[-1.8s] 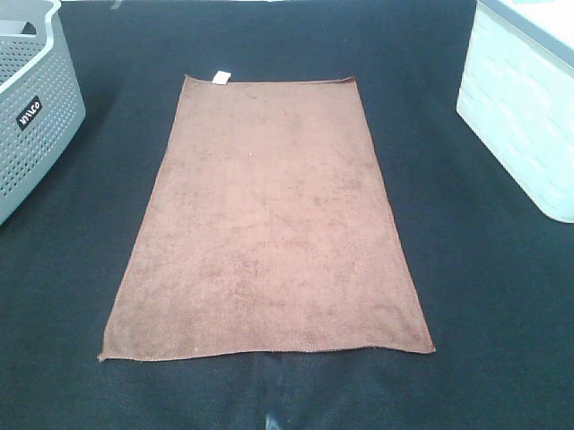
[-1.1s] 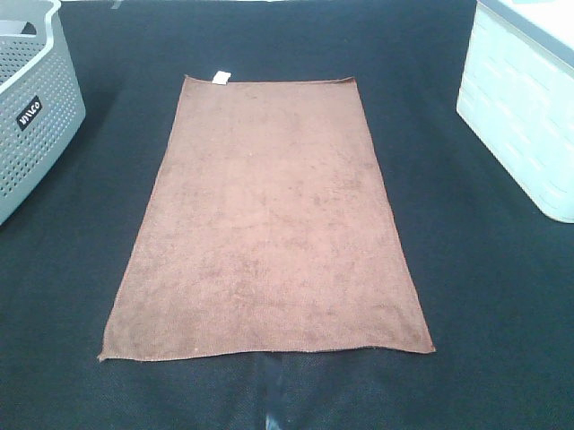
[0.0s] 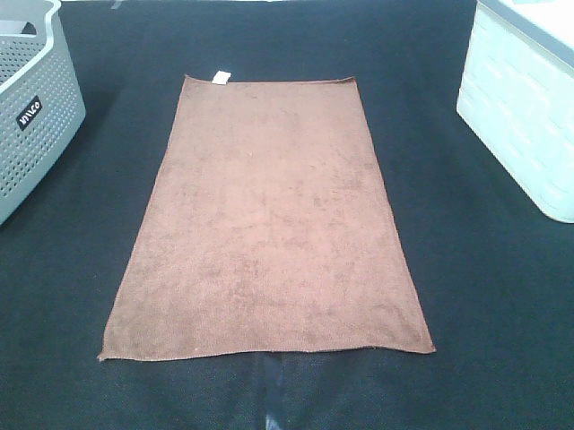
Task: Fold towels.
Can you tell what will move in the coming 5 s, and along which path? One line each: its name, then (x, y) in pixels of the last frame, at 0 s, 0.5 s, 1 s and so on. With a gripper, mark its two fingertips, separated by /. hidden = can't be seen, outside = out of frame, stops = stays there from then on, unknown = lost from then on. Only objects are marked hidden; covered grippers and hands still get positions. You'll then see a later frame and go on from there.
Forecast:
left gripper: outside outside outside outside outside outside (35, 238)/(0, 273) (95, 276)/(43, 309) (119, 304)/(69, 338) (146, 306)/(103, 340) (170, 293)/(126, 326)
right gripper: outside outside outside outside outside outside outside (479, 265)/(550, 286) (438, 279)/(499, 309) (427, 302)/(484, 330) (400, 300)/(444, 328)

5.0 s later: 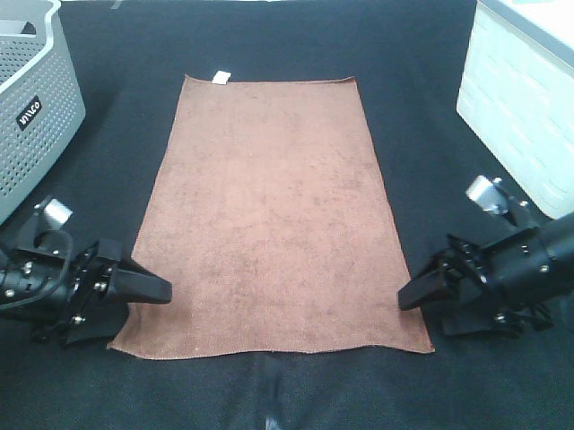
brown towel: (270, 218) (272, 218) (274, 219) (273, 235) (271, 241) (269, 219) (268, 185) (267, 155) (268, 144) (268, 141) (268, 147)
left gripper: (170, 293)/(126, 326) (169, 309)/(148, 326) (168, 317)/(161, 324) (149, 337)/(143, 344) (136, 340)/(130, 347) (145, 275)/(140, 282) (164, 174)/(159, 181) (180, 93)/(175, 99) (184, 87)/(179, 93) (188, 82)/(182, 90) (198, 82)/(183, 92)
right gripper: (400, 300)/(444, 328) (397, 311)/(418, 326) (396, 314)/(403, 321) (408, 331)/(415, 338) (415, 331)/(422, 338) (401, 266)/(407, 273) (378, 171)/(384, 176) (360, 92)/(365, 97) (359, 84)/(364, 89) (355, 78)/(364, 84) (344, 82)/(369, 88)

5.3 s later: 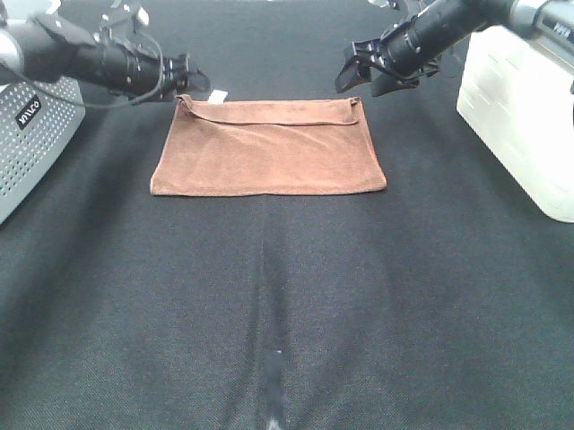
brown towel: (268, 148) (268, 148) (268, 148) (268, 148) (268, 148) (271, 147) (274, 148) (271, 158) (267, 178) (263, 156) (263, 151)
left gripper: (208, 83)/(182, 94) (198, 102)/(166, 119) (188, 121)/(150, 144) (161, 153)/(118, 177) (185, 162)/(146, 185) (201, 166)/(171, 181) (199, 174)/(187, 179) (184, 183)/(178, 187) (167, 198)/(160, 201) (165, 144)/(158, 148) (184, 130)/(167, 138)
right gripper: (337, 88)/(372, 93) (352, 107)/(391, 116) (367, 126)/(410, 139) (363, 151)/(407, 163) (365, 160)/(406, 170) (348, 172)/(379, 180) (353, 176)/(367, 178) (365, 186)/(372, 188) (373, 204)/(380, 206) (363, 139)/(370, 141) (353, 135)/(367, 138)

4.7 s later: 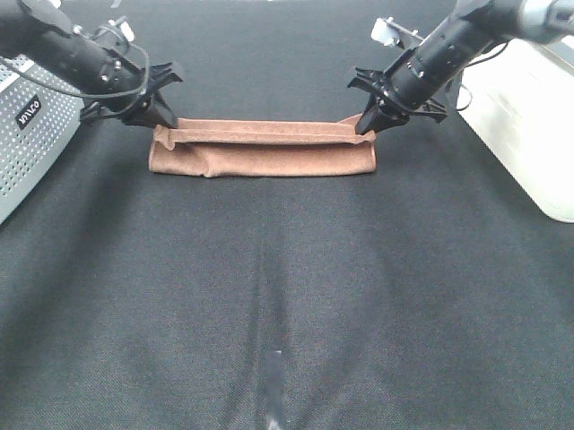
brown towel: (263, 148) (263, 153) (263, 153) (264, 153) (265, 153) (265, 148) (264, 142) (269, 141) (280, 145) (284, 147) (286, 147)
left gripper: (176, 124)/(170, 128) (190, 133)/(163, 146) (184, 118)/(137, 139) (187, 133)/(159, 145) (189, 145)/(179, 150) (210, 124)/(201, 128) (235, 99)/(225, 103) (274, 91)/(255, 101) (301, 88)/(268, 108) (250, 56)/(218, 82) (197, 34)/(168, 62)
right gripper: (357, 131)/(364, 133) (349, 138)/(371, 142) (341, 125)/(392, 141) (343, 127)/(395, 142) (345, 130)/(398, 143) (347, 129)/(400, 142) (349, 128)/(403, 141) (349, 126)/(403, 140) (340, 118)/(392, 136) (304, 75)/(347, 110) (274, 45)/(309, 95)

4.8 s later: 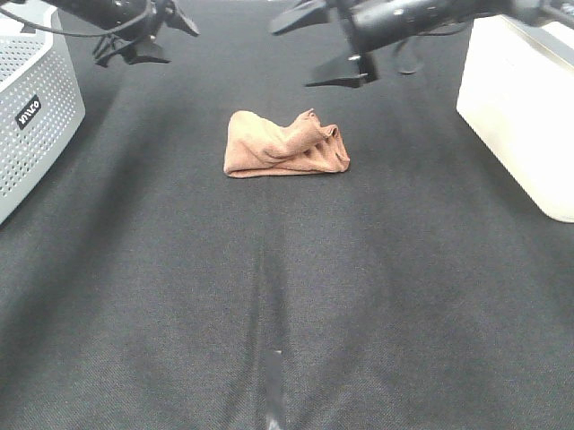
left gripper: (197, 33)/(169, 61) (196, 36)/(167, 63) (194, 38)/(165, 65) (174, 34)/(140, 55) (144, 27)/(104, 38) outside outside outside outside outside outside
right gripper: (272, 30)/(306, 84) (278, 66)/(315, 111) (285, 101)/(324, 138) (309, 96)/(355, 126) (339, 76)/(393, 99) outside (517, 83)/(570, 94) outside outside outside outside

